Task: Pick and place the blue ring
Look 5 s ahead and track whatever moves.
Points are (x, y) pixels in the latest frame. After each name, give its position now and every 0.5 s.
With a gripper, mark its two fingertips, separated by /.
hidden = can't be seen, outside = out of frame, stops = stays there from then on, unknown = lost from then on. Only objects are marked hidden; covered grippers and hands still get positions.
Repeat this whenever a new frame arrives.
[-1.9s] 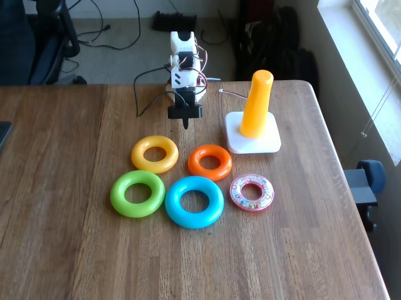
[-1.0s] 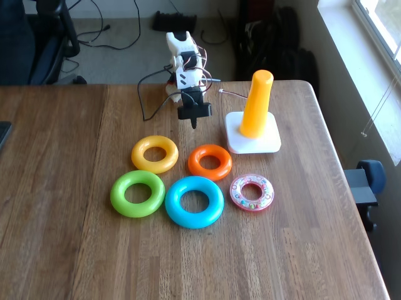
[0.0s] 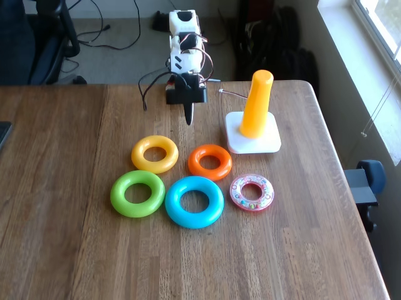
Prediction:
blue ring: (194, 202) (194, 202) (194, 202) (193, 202) (192, 201) (188, 204) (182, 211) (182, 209) (179, 209) (183, 207) (188, 201)
green ring: (138, 194) (138, 194) (137, 194) (136, 193) (135, 193) (133, 193) (130, 191) stops
robot gripper: (189, 125)/(190, 122) (188, 155)/(189, 151) (187, 176)/(187, 169) (185, 182)/(186, 171) (184, 188)/(185, 174) (183, 193)/(184, 177) (183, 194)/(184, 181) (182, 193)/(184, 181) (179, 193)/(182, 181) (183, 192)/(184, 181) (188, 185)/(188, 177)

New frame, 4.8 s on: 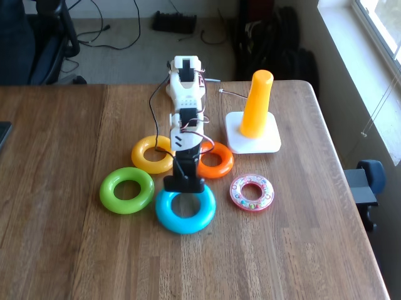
blue ring: (185, 206) (191, 192) (210, 161) (236, 114) (258, 83) (272, 65) (268, 47) (258, 49) (254, 81) (255, 112) (253, 124)
robot gripper: (185, 192)/(186, 181) (192, 175)/(191, 170) (210, 145)/(208, 143) (231, 103)/(227, 102) (249, 74)/(242, 74) (260, 57)/(252, 58) (255, 39)/(247, 42) (245, 41)/(238, 43) (243, 64)/(237, 64) (246, 69)/(242, 68) (239, 76)/(235, 75)

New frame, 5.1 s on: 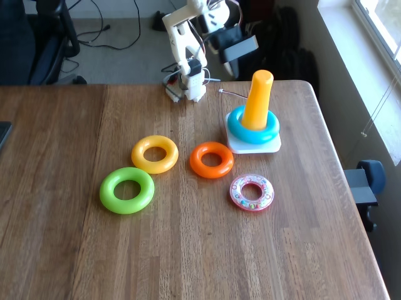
robot gripper: (237, 78)/(234, 76) (221, 80)/(219, 78) (204, 82)/(204, 80) (188, 84)/(189, 82) (188, 106)/(189, 103) (188, 124)/(188, 121) (187, 129)/(188, 126) (185, 129)/(185, 126) (175, 129)/(177, 126) stops

